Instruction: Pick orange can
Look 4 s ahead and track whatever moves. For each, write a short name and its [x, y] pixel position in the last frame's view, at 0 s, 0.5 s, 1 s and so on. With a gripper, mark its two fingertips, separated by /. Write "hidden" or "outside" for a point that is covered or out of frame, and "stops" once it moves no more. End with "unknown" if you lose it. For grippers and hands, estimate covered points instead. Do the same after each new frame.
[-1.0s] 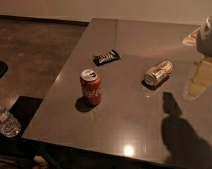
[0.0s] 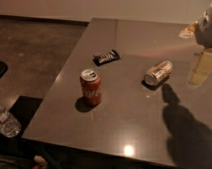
orange can: [158, 73] [158, 73] [158, 73] [158, 73] [158, 73] [159, 73] [159, 74] [159, 64] [157, 53]
robot gripper: [180, 36]/[191, 87] [169, 34]/[188, 78] [158, 40]/[184, 77] [149, 47]/[181, 79] [144, 55]/[179, 84] [146, 63]/[173, 86] [149, 69]/[166, 83] [149, 60]/[165, 75] [146, 48]/[164, 64]

